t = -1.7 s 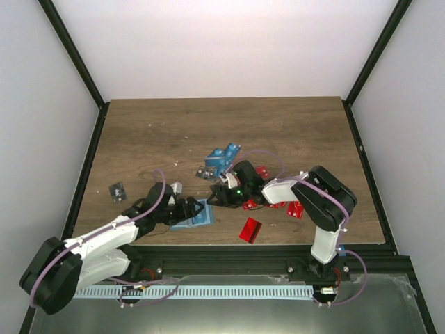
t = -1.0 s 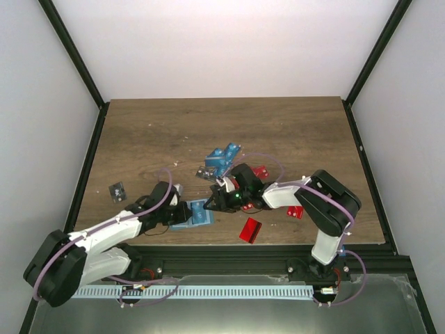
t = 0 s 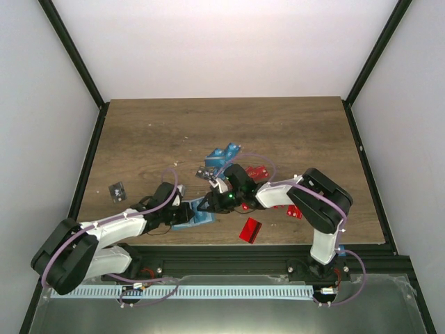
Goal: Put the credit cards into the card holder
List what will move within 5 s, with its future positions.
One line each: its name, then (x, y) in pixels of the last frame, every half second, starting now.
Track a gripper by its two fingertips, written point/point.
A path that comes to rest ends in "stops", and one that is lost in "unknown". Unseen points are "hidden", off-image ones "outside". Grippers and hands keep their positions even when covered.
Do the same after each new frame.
red card with black stripe: (250, 230) (250, 230) (250, 230) (250, 230) (250, 230) (250, 230) (251, 231) (256, 235) (247, 217) (234, 198) (198, 199)
robot's left gripper: (194, 214)/(194, 214) (191, 214)/(191, 214) (188, 207)/(188, 206) (178, 195)/(179, 195) (194, 201)/(199, 201) (228, 214)/(233, 216) (246, 223)/(250, 225) (254, 231)/(259, 233) (248, 230)/(252, 232) (200, 188)/(206, 189) (168, 197)/(173, 196)
robot's right gripper: (197, 209)/(206, 210) (195, 210)/(203, 212) (191, 210)/(200, 212) (175, 211)/(184, 210) (215, 207)/(232, 208) (246, 238)/(263, 245) (249, 240)/(264, 251) (252, 240)/(258, 246) (254, 238)/(254, 238) (234, 205)/(234, 205) (199, 207)/(200, 207)

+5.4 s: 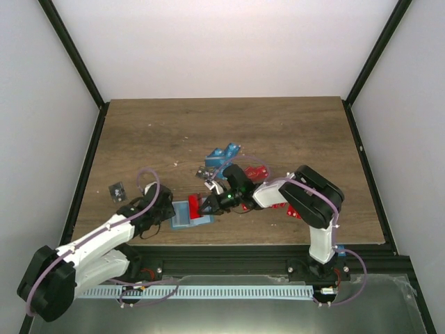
light blue card holder: (191, 214) (197, 214) (200, 216) (201, 217) (201, 217) (200, 217) (200, 217) (199, 218) (197, 218) (197, 219) (201, 218)
red card with black stripe: (195, 207) (198, 209) (203, 212) (204, 214) (203, 216) (202, 217) stops
robot's left gripper: (166, 208)/(169, 207) (177, 207)/(179, 206) (180, 209)/(182, 208) (179, 211)/(181, 210) stops
robot's right gripper: (198, 212)/(198, 212) (201, 214)/(201, 214) (206, 217)/(206, 217) (206, 223)/(206, 223) (206, 223)/(207, 223) (205, 224)/(206, 224) (203, 225)/(203, 225) (201, 224)/(201, 224) (199, 223)/(199, 223) (194, 224)/(195, 224) (191, 218)/(200, 221)

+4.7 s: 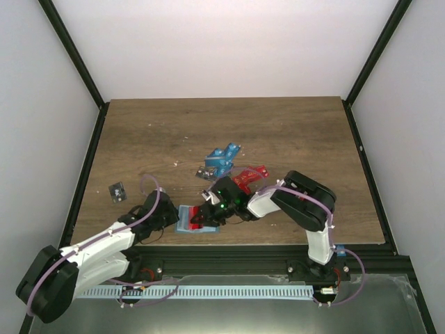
robot's left gripper: (176, 213)/(178, 212) (177, 214)/(178, 213) (177, 214)/(179, 214) (177, 214)/(179, 214) (179, 216)/(180, 215) (179, 216)/(180, 216) (179, 216)/(180, 216) (178, 217)/(180, 216) (175, 211)/(181, 208) (193, 175)/(204, 173) (214, 161)/(223, 160)
robot's right gripper: (191, 222)/(196, 224) (192, 217)/(205, 220) (187, 219)/(206, 219) (180, 219)/(200, 219) (183, 219)/(205, 217) (185, 219)/(207, 216) (178, 222)/(199, 219) (179, 223)/(200, 219) (199, 195)/(219, 195) (225, 165)/(241, 172) (220, 168)/(230, 176)

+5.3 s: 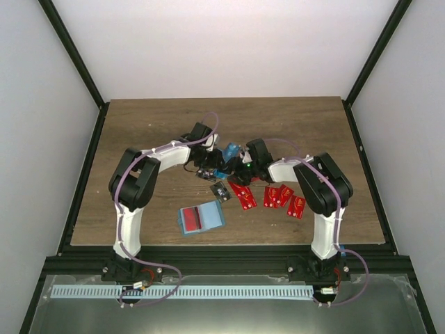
blue VIP card: (224, 169) (224, 170) (224, 174) (227, 173) (230, 174) (224, 184) (218, 194) (218, 196) (209, 193) (194, 215) (194, 220)
robot's left gripper: (214, 163)/(223, 163) (218, 166)/(226, 166) (221, 169)/(228, 169) (217, 177)/(226, 177) (211, 173)/(221, 174) (209, 177)/(214, 182) (206, 189)/(208, 193) (211, 197)/(211, 199) (208, 194)/(208, 194) (189, 218)/(189, 218) (194, 223)/(194, 223)
robot's right gripper: (219, 170)/(227, 178) (219, 173)/(224, 179) (222, 182)/(222, 182) (226, 183)/(226, 183) (230, 185)/(230, 185) (223, 199)/(223, 199) (221, 210)/(221, 210) (221, 212)/(221, 212) (219, 210)/(220, 204) (215, 204)/(222, 202) (214, 204)/(220, 204)

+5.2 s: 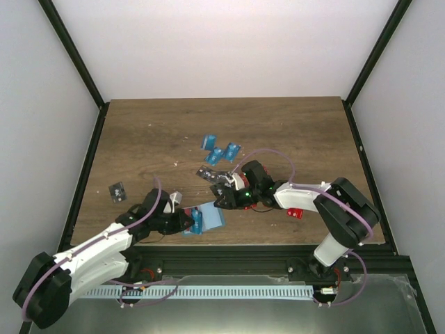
blue VIP card: (195, 221) (196, 221) (197, 220) (199, 218) (200, 216) (202, 216) (201, 217) (204, 217) (206, 217) (207, 218) hidden
robot's left gripper: (194, 222)/(194, 222) (194, 222)/(194, 222) (195, 221)/(195, 221) (197, 219)/(197, 219) (199, 216)/(199, 216) (199, 217)/(199, 217) (199, 218)/(199, 218) (203, 219)/(203, 219) (204, 221)/(207, 220) (206, 223)/(216, 218) (197, 224)/(214, 220)
robot's right gripper: (214, 205)/(220, 205) (214, 207)/(220, 207) (215, 209)/(220, 210) (214, 210)/(220, 211) (214, 211)/(219, 211) (216, 210)/(219, 211) (219, 211)/(220, 212) stops

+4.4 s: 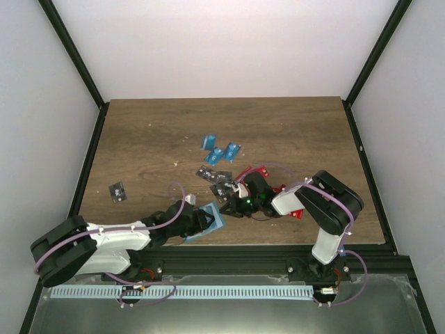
light blue card holder: (202, 222) (198, 222) (195, 221) (196, 222) (202, 221) (210, 220) (220, 218) (230, 217) (231, 217) stops
red card with black stripe: hidden hidden (186, 221) (187, 222) (193, 220) (201, 219) (211, 218) (221, 219) (222, 219) (223, 218) (225, 216)
blue VIP card: (207, 218) hidden hidden hidden (213, 221) (219, 220) (229, 217) (238, 213) (239, 213) stops
robot's left gripper: (207, 222)/(215, 219) (198, 224)/(214, 220) (196, 222)/(216, 220) (198, 222)/(220, 223) (203, 219)/(228, 222) (176, 216)/(200, 215) (187, 222)/(203, 223) (212, 224)/(228, 227) (199, 217)/(212, 219) (202, 221)/(213, 224) (209, 218)/(214, 220)
robot's right gripper: (221, 212)/(221, 212) (221, 212)/(221, 212) (221, 213)/(221, 213) (222, 214)/(222, 214) (227, 219)/(227, 219) (235, 221)/(236, 221) (240, 224)/(243, 224) (245, 219)/(248, 220) (236, 211)/(239, 212) (234, 214)/(237, 214) (233, 215)/(235, 215)

